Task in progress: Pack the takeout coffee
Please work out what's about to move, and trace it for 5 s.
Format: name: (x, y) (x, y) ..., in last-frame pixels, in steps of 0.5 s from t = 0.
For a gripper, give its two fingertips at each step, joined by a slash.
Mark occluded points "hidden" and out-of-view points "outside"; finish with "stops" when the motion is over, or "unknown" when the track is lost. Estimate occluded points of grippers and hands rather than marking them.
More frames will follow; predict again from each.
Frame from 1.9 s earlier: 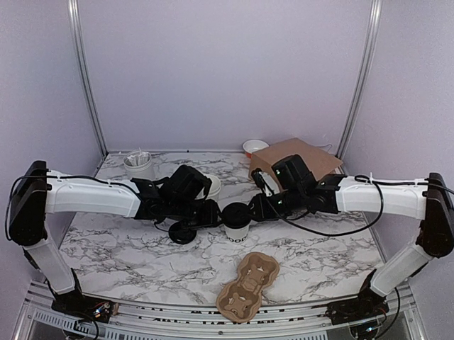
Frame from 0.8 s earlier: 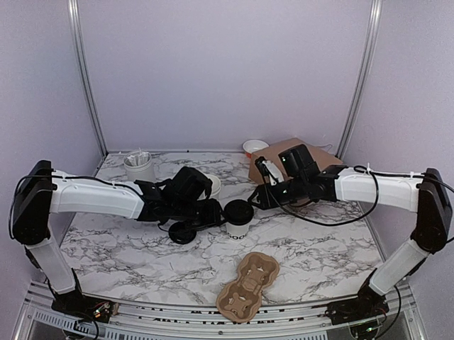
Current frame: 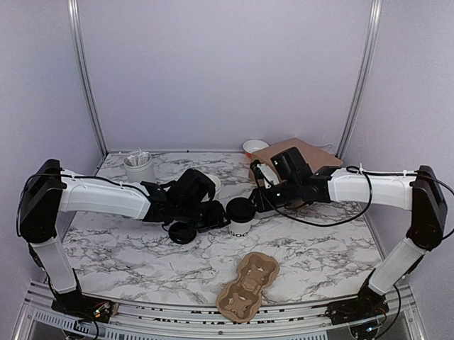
white paper coffee cup with black lid: (240, 217) (236, 218) (234, 215) (234, 215) (234, 215) (238, 217) (244, 218) (248, 220) stops
robot's left gripper: (219, 224)/(229, 221) (215, 224)/(226, 221) (210, 223)/(220, 220) (215, 218)/(224, 214) (215, 218)/(225, 213) (215, 217)/(225, 213) (215, 217)/(225, 213) (220, 222)/(230, 218) (228, 222)/(238, 217) stops
robot's right gripper: (246, 205)/(253, 204) (240, 210)/(249, 210) (236, 209)/(247, 208) (236, 188)/(250, 185) (223, 193)/(235, 188) (226, 196)/(234, 192) (237, 197)/(246, 196) (246, 196)/(260, 198) (250, 198)/(262, 198) (253, 206)/(262, 204) (253, 206)/(262, 205)

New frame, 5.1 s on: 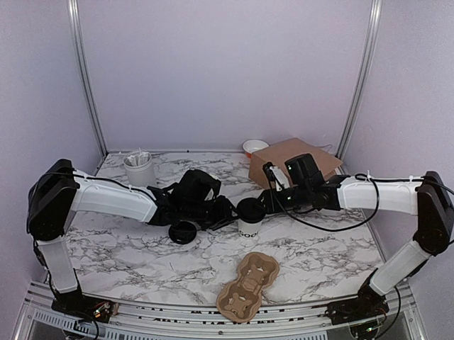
robot's left gripper: (232, 222)/(240, 218) (233, 219)/(241, 216) (229, 217)/(238, 214) (232, 210)/(242, 208) (239, 207)/(251, 206) (239, 211)/(251, 211) stops
robot's right gripper: (254, 206)/(262, 205) (255, 205)/(264, 205) (254, 205)/(266, 207) (262, 204)/(275, 206) (277, 202)/(284, 204) (272, 207)/(278, 209) (272, 210)/(276, 212) (271, 214)/(275, 215) (278, 205)/(284, 207) (273, 205)/(278, 207) (270, 205)/(276, 208)

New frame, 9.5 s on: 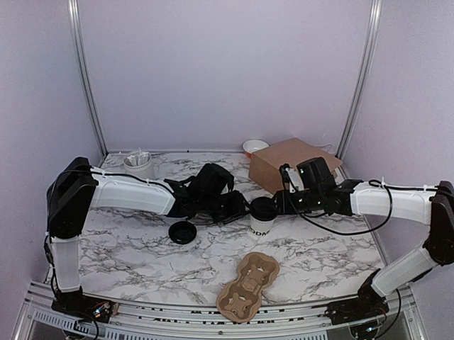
robot's left gripper: (242, 218)/(251, 214) (244, 218)/(252, 215) (245, 215)/(252, 212) (240, 212)/(248, 211) (240, 212)/(249, 211) (243, 211)/(253, 210) (243, 211)/(253, 210) (240, 213)/(250, 212) (233, 214)/(243, 214) (229, 214)/(239, 213) (222, 210)/(232, 209)
robot's right gripper: (267, 206)/(276, 206) (268, 205)/(277, 205) (268, 205)/(277, 205) (264, 205)/(273, 207) (267, 207)/(275, 209) (270, 208)/(280, 213) (272, 209)/(286, 215) (270, 198)/(283, 199) (265, 205)/(281, 205) (265, 207)/(281, 208) (260, 211)/(276, 213)

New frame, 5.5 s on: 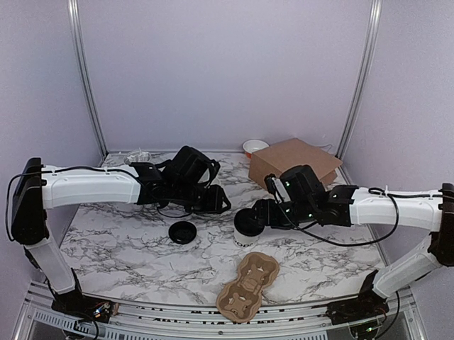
white paper coffee cup with black lid: (248, 227) (233, 228) (241, 228) (241, 228) stops
robot's left gripper: (219, 207)/(229, 206) (216, 203)/(225, 201) (215, 214)/(226, 213) (217, 208)/(229, 206) (219, 204)/(233, 204) (221, 208)/(235, 209) (219, 211)/(232, 213) (219, 212)/(232, 214) (222, 213)/(234, 213) (224, 215)/(237, 214) (225, 215)/(238, 214)
robot's right gripper: (245, 218)/(262, 220) (248, 201)/(265, 206) (275, 209)/(285, 213) (269, 224)/(276, 226) (255, 227)/(261, 230) (251, 229)/(257, 232) (250, 227)/(255, 231) (249, 227)/(255, 231) (250, 225)/(255, 229) (248, 218)/(253, 222) (251, 207)/(257, 211)

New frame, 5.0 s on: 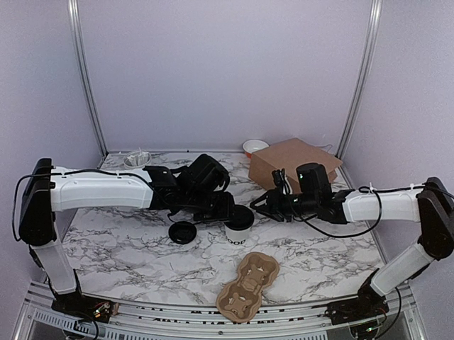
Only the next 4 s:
robot's left gripper: (224, 215)/(237, 214) (218, 206)/(231, 205) (219, 210)/(233, 210) (220, 213)/(235, 214) stops
robot's right gripper: (251, 205)/(256, 210) (256, 215)/(262, 219) (254, 213)/(260, 218) (251, 219)/(256, 223) (249, 220)/(254, 224) (249, 221)/(254, 224) (250, 207)/(255, 210) (248, 210)/(254, 213) (247, 211)/(252, 214)

